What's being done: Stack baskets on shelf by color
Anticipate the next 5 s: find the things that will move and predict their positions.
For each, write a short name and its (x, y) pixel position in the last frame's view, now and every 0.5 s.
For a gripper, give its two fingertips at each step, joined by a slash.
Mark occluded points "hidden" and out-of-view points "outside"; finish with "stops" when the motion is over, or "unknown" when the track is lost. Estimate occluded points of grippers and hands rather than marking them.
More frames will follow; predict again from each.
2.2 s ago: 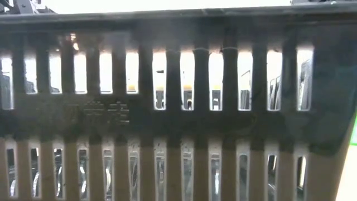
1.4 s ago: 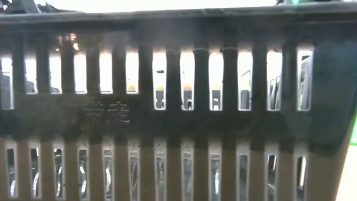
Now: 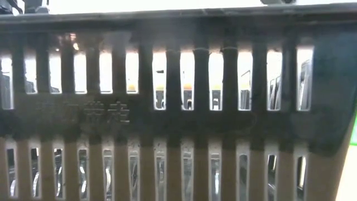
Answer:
right gripper: (262, 22)/(284, 22) (204, 14)/(220, 14) (187, 34)/(206, 34) (184, 36)/(204, 36) (184, 36)/(204, 36) (186, 36)/(206, 36) (198, 36)/(218, 36) (211, 84)/(233, 87) (215, 95)/(234, 95) (224, 95)/(233, 95) (223, 91)/(232, 92)

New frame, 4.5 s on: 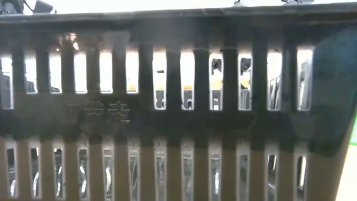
right gripper: (224, 95)/(233, 95) (223, 91)/(232, 92) outside outside (190, 4)/(198, 3) (200, 11)/(208, 11) (202, 12)/(209, 12) (203, 12)/(211, 12) (201, 12)/(209, 12) (197, 13)/(207, 13) (202, 20)/(213, 20)

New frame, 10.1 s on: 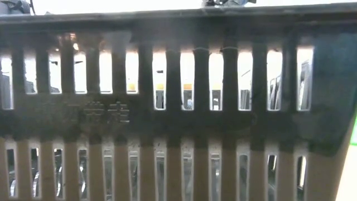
left gripper: (79, 61)/(58, 64) (80, 61)/(58, 64) (81, 62)/(58, 64) (83, 63)/(58, 65) (83, 78)/(61, 81) (84, 94)/(63, 97) (84, 99)/(66, 102) (84, 98)/(70, 100) (85, 73)/(79, 72) (92, 34)/(84, 34) outside
right gripper: (208, 22)/(219, 22) (208, 22)/(219, 22) (210, 21)/(221, 21) (212, 20)/(223, 20) (224, 24)/(235, 24) (235, 29)/(246, 29) (240, 31)/(251, 31) (240, 31)/(251, 31) (245, 30)/(256, 30) (253, 27)/(264, 27) (251, 22)/(262, 22)

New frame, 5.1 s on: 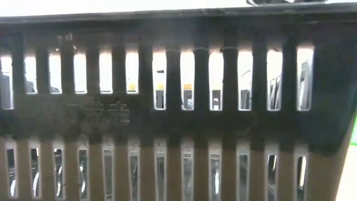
left gripper: outside outside outside outside outside outside outside (137, 22)/(126, 22) (132, 24)/(122, 24) (128, 25)/(120, 25) (128, 25)/(120, 25)
right gripper: (251, 22)/(262, 22) (237, 17)/(248, 17) (226, 17)/(237, 17) (241, 14)/(256, 14) outside outside outside (190, 12)/(198, 12) (200, 14)/(209, 14) (208, 16)/(216, 16) (208, 16)/(216, 16)

